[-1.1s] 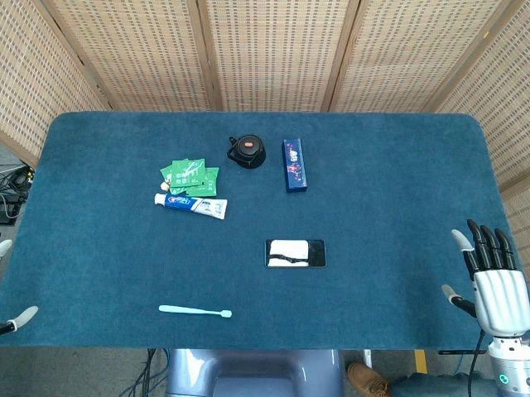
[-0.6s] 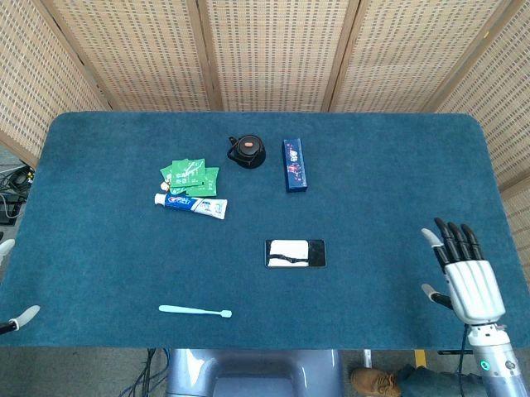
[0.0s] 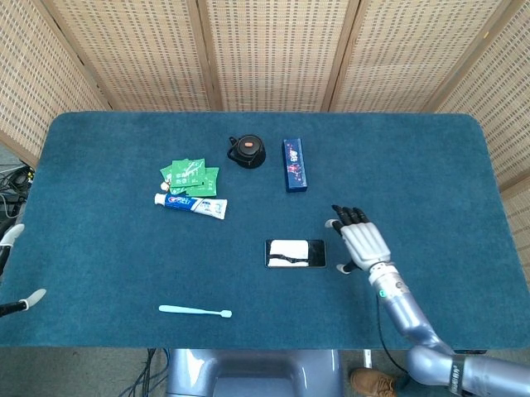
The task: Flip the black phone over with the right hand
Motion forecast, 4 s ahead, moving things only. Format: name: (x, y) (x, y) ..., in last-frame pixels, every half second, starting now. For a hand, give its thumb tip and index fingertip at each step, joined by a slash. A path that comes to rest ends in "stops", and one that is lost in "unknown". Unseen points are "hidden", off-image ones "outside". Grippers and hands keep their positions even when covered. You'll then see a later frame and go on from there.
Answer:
smartphone with black screen and light blue back: (296, 253) (296, 253) (296, 253) (293, 254) (284, 253) (279, 247) (295, 241) (328, 248) (328, 248)
right robot hand: (338, 266)/(326, 224) (298, 270)/(287, 232) (288, 271)/(277, 234) (282, 272)/(272, 237) (273, 271)/(263, 236) (270, 267)/(264, 231) (298, 259)/(300, 221) (364, 254)/(376, 213) (401, 258)/(414, 206)

